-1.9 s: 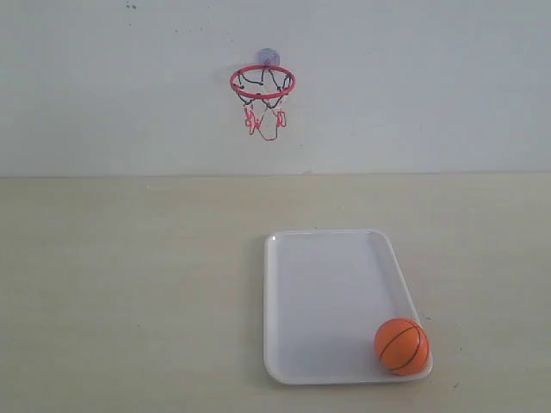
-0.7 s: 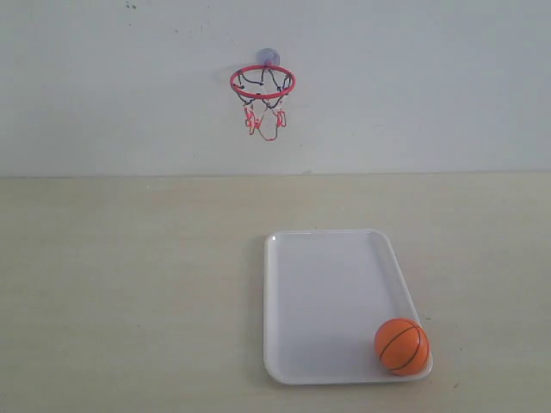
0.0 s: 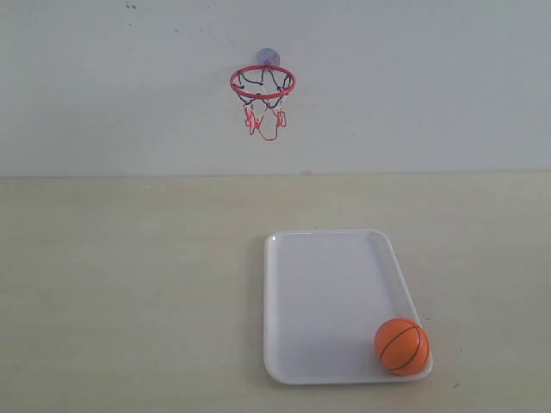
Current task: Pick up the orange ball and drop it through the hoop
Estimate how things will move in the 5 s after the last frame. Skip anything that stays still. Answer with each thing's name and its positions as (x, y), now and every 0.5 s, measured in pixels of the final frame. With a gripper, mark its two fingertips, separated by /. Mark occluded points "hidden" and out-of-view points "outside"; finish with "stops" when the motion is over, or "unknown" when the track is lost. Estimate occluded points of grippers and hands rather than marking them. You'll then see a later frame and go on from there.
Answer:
robot's right gripper: outside outside outside (475, 178)/(475, 178) (399, 283)/(443, 258) (386, 317)/(448, 293) (374, 354)/(435, 334) (370, 345)/(428, 328) (368, 342)/(426, 326) (372, 355)/(429, 338) (380, 353)/(422, 340)

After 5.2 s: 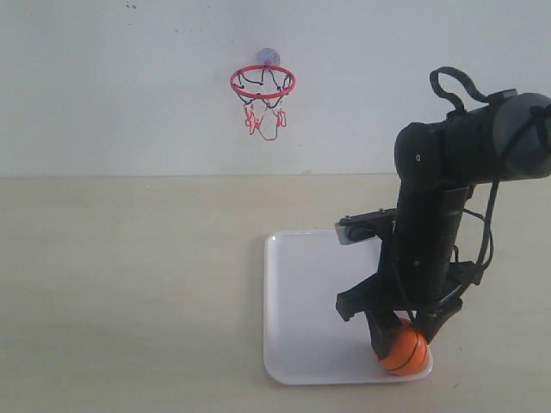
small orange basketball: (400, 347) (383, 237) (375, 115) (370, 94) (336, 68) (281, 23) (276, 48) (272, 50) (237, 96) (194, 155) (133, 180)
robot's right gripper: (380, 354)/(422, 340) (362, 244)/(402, 229) (355, 110)/(397, 93) (327, 129)/(365, 120) (324, 26)/(346, 37) (269, 23)/(295, 26) (262, 53)/(290, 53) (258, 52)/(288, 51) (253, 49)/(297, 47) (276, 47)/(278, 48) (330, 63)/(330, 63)

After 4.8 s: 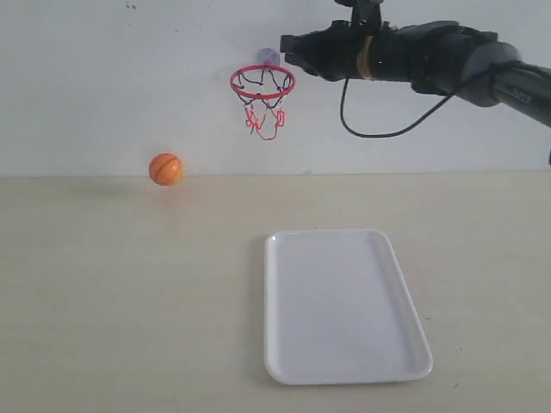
small orange basketball: (165, 169) (96, 190) (32, 198) hidden hidden hidden hidden hidden hidden hidden hidden
robot's right gripper: (289, 53)/(290, 54) (377, 54)/(377, 54) (400, 93)/(400, 94) (407, 176)/(407, 177) (503, 162)/(503, 161) outside outside outside outside outside outside

